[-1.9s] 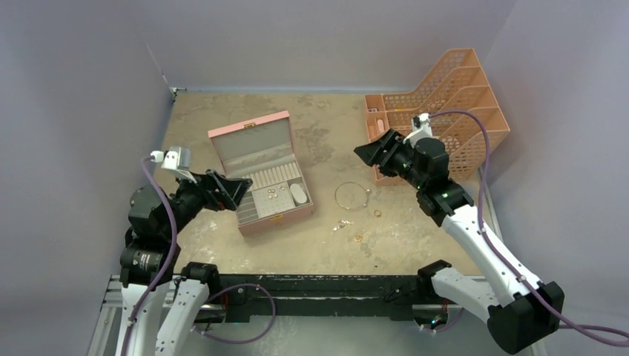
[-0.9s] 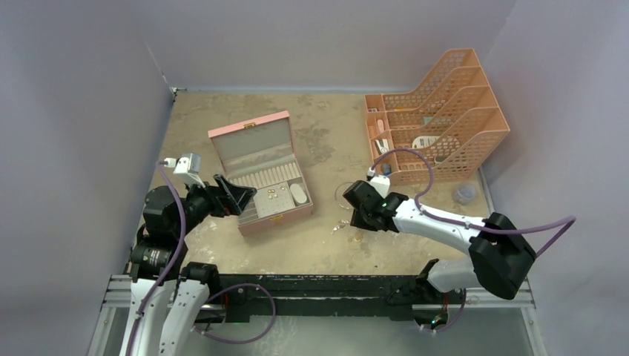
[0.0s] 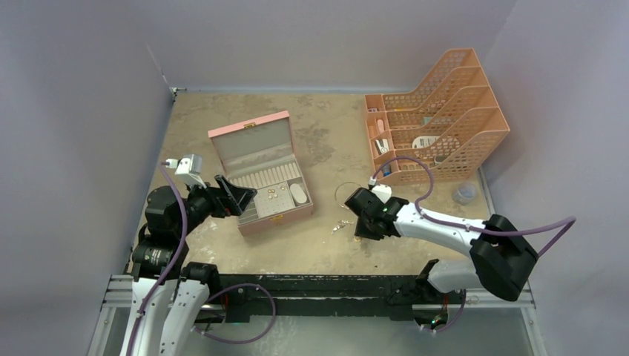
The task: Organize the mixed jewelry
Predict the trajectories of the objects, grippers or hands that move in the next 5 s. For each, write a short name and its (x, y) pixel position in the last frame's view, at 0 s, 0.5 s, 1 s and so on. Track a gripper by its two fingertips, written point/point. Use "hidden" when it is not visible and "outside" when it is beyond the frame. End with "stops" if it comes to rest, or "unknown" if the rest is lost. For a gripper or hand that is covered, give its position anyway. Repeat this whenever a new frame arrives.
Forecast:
gold ring: (358, 238) (358, 238) hidden hidden hidden (314, 194) (313, 194) (313, 195) (312, 195) (310, 189) (308, 180)
robot's left gripper: (233, 189)/(255, 189) (233, 190)/(255, 190) (239, 192)/(260, 194) (269, 207)/(281, 204) (300, 205)/(310, 203) (309, 192)/(315, 191) (312, 191)/(315, 191) (311, 192)/(314, 192) (311, 194)/(312, 194) (311, 195)/(312, 194) (306, 174)/(307, 174)
robot's right gripper: (360, 233)/(366, 234) (361, 235)/(366, 236) (361, 232)/(362, 232) (348, 212)/(348, 212) (327, 193)/(327, 193) (316, 195)/(316, 195) (314, 197)/(315, 197) (314, 197)/(315, 197) (314, 197)/(315, 197) (314, 184)/(324, 187) (319, 175)/(325, 177)

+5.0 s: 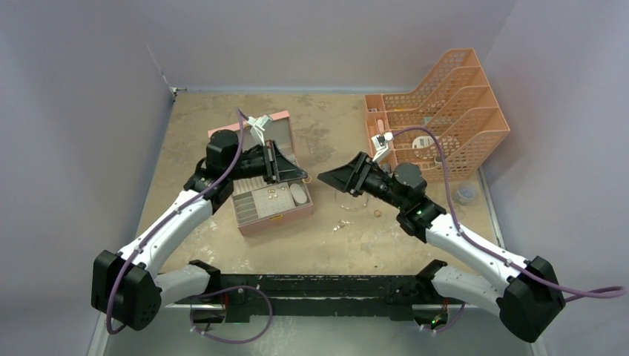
gold ring: (308, 180) (309, 179) (309, 178) (308, 178) (307, 179) (302, 173) (297, 165) hidden hidden hidden hidden
robot's left gripper: (306, 175)/(307, 174) (308, 174)/(308, 174) (307, 171)/(308, 171) (307, 173)/(307, 172) (307, 173)/(307, 173) (287, 170)/(297, 165) (236, 181)/(255, 175) (225, 201)/(243, 194) stops
robot's right gripper: (319, 175)/(326, 177) (314, 176)/(315, 175) (313, 176)/(313, 175) (311, 176)/(311, 176) (311, 176)/(311, 176) (309, 171)/(309, 171) (293, 164)/(294, 164) (287, 167)/(287, 167) (282, 169)/(283, 168) stops

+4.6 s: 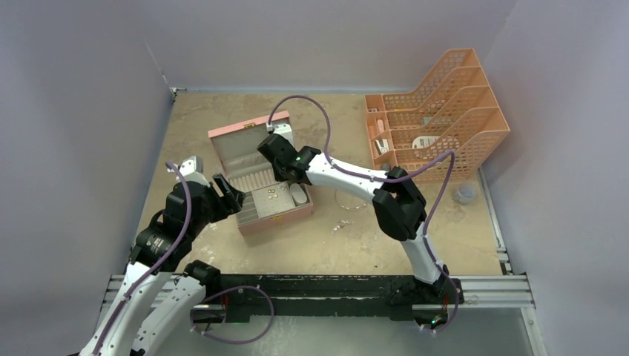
robot's left gripper: (224, 201)/(243, 194) (224, 201)/(243, 194) (225, 201)/(244, 194) (225, 201)/(244, 194) (225, 201)/(244, 194) (225, 201)/(244, 194) (225, 201)/(245, 194) (233, 199)/(252, 194) (245, 179)/(263, 175) (253, 176)/(271, 173) (254, 178)/(271, 177)
robot's right gripper: (284, 171)/(285, 171) (284, 171)/(284, 171) (280, 171)/(285, 170) (279, 170)/(283, 169) (281, 171)/(283, 170) (282, 170)/(284, 170) (279, 166)/(289, 163) (318, 182)/(328, 182) (358, 200)/(368, 203) (376, 199)/(382, 204) (380, 208)/(385, 212)

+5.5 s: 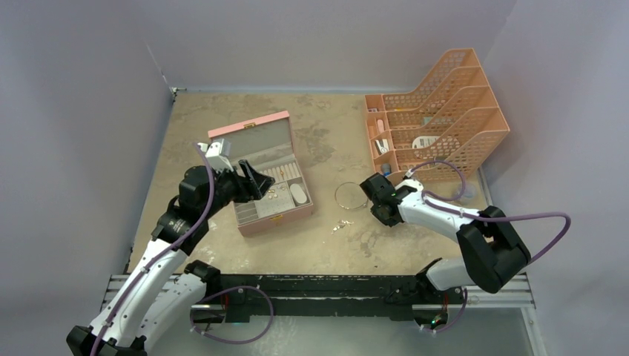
robot's left gripper: (256, 180)/(273, 179) (257, 181)/(274, 180) (284, 193)/(297, 191) (298, 197)/(306, 195) (298, 195)/(304, 193) (299, 192)/(303, 191) (302, 192)/(302, 191) (300, 192)/(301, 192) (301, 179)/(301, 178) stops
robot's right gripper: (381, 213)/(384, 215) (380, 212)/(380, 212) (357, 198)/(357, 198) (313, 189)/(313, 189) (306, 188)/(306, 188) (305, 189)/(305, 189) (305, 190)/(305, 190) (308, 183)/(317, 183) (306, 181)/(312, 181) (306, 180)/(307, 179) (303, 181)/(304, 181)

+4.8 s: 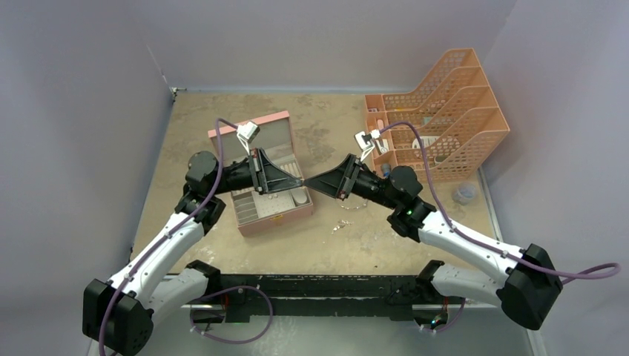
gold ring: (303, 182) (302, 183) (299, 183) (287, 172) hidden hidden hidden hidden hidden hidden hidden
robot's left gripper: (301, 181)/(301, 181) (301, 182)/(301, 182) (293, 180)/(296, 178) (242, 198)/(260, 189) (224, 199)/(244, 193) stops
robot's right gripper: (304, 180)/(305, 180) (304, 181)/(304, 181) (304, 182)/(304, 182) (291, 171)/(292, 171) (271, 172)/(273, 172) (272, 173)/(274, 173) (271, 173)/(273, 173) (271, 174)/(272, 173) stops

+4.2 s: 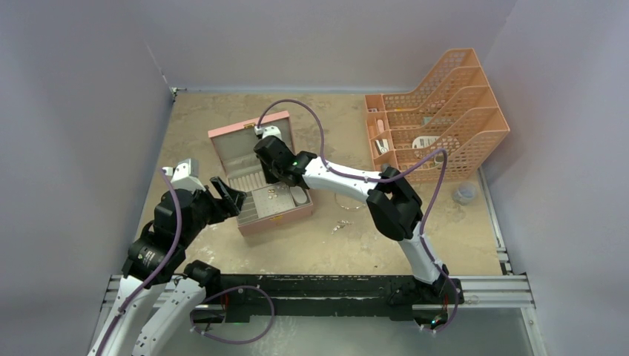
robot's right gripper: (270, 173)/(271, 172) (267, 174)/(273, 172) (270, 171)/(276, 169) (270, 170)/(274, 169) (270, 172)/(272, 172) (271, 174)/(272, 174) (270, 172)/(271, 172) (270, 170)/(275, 169) (286, 164)/(292, 163) (284, 173)/(287, 172) (280, 168)/(282, 168)

